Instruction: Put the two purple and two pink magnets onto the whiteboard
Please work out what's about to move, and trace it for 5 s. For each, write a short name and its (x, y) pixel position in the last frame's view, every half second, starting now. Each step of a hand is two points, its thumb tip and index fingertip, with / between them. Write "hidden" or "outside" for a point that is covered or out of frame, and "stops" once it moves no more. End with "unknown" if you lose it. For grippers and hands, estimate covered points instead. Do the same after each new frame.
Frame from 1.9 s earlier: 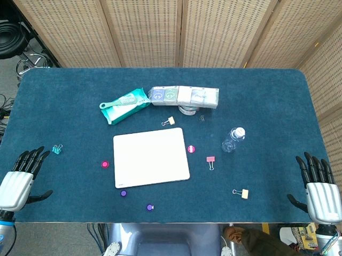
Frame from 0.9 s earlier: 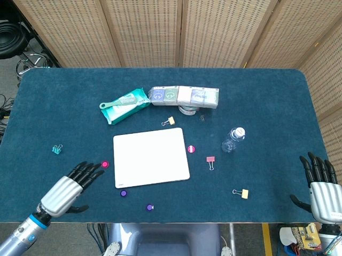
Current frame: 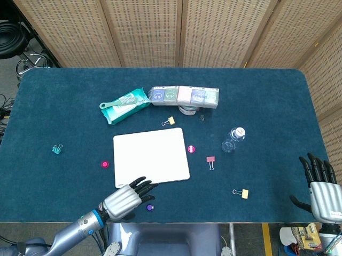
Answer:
purple magnet: (150, 207) (150, 207) (150, 207) (150, 207) (149, 207) (149, 207) (146, 188) (135, 174) stops
left robot hand: (135, 215)/(155, 198) (142, 213)/(160, 199) (146, 212)/(161, 201) (147, 211)/(161, 201) (147, 210)/(158, 203) (147, 210)/(157, 203) (143, 193)/(151, 184) (133, 178)/(139, 170) (130, 177)/(141, 163) (122, 193)/(137, 180) (120, 197)/(135, 188)

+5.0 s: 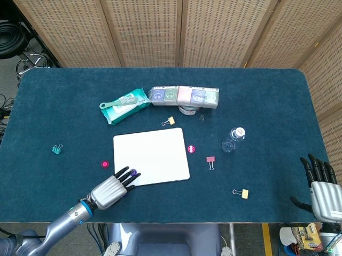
left robot hand: (120, 197)/(135, 188) (121, 197)/(134, 189) (122, 196)/(134, 190) (122, 196)/(133, 190) (121, 195)/(131, 189) (120, 191)/(130, 186) (124, 173)/(131, 167) (128, 166)/(134, 160) (130, 166)/(136, 159) (128, 165)/(136, 154) (107, 170)/(116, 154)

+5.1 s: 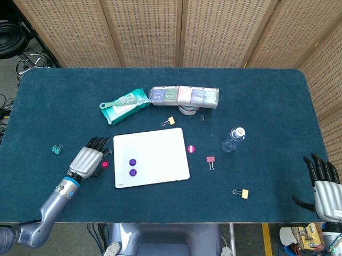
pink magnet: (105, 164) (105, 164) (105, 165) (104, 166) (106, 165) (126, 163) (148, 167) (156, 170) (158, 171) stops
left robot hand: (102, 172)/(111, 155) (101, 170)/(107, 157) (103, 170)/(108, 160) (103, 170)/(106, 162) (105, 169)/(108, 160) (124, 168)/(129, 159) (146, 171)/(151, 164) (153, 174)/(159, 167) (156, 175)/(161, 168) (156, 175)/(164, 163) (133, 162)/(142, 136)

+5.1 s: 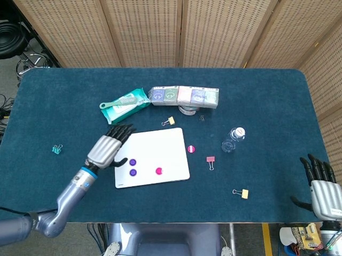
left robot hand: (127, 159)/(136, 129) (79, 157)/(79, 124) (51, 162)/(44, 128) (48, 161)/(40, 126) (48, 161)/(40, 126) (48, 161)/(41, 127) stops
right robot hand: (291, 197)/(300, 158) (278, 192)/(282, 155) (249, 179)/(244, 142) (213, 168)/(200, 135) (199, 158)/(191, 131) (200, 157)/(190, 133) (200, 158)/(190, 134) (196, 158)/(188, 137) (193, 157)/(187, 140) (192, 155)/(187, 142) (192, 154)/(189, 144)

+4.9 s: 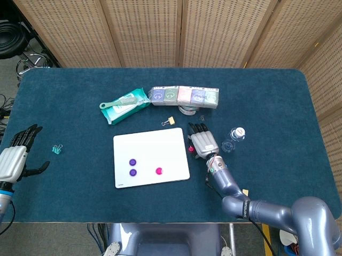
pink magnet: (191, 149) (191, 149) (191, 150) (190, 150) (179, 153) (165, 157) (160, 160) (156, 161) stops
right robot hand: (192, 154)/(189, 143) (192, 153)/(190, 145) (192, 154)/(191, 146) (191, 154)/(190, 146) (180, 157)/(178, 149) (166, 161)/(164, 154) (161, 164)/(159, 156) (158, 164)/(155, 157) (157, 165)/(154, 157) (158, 165)/(153, 153) (170, 161)/(163, 140)

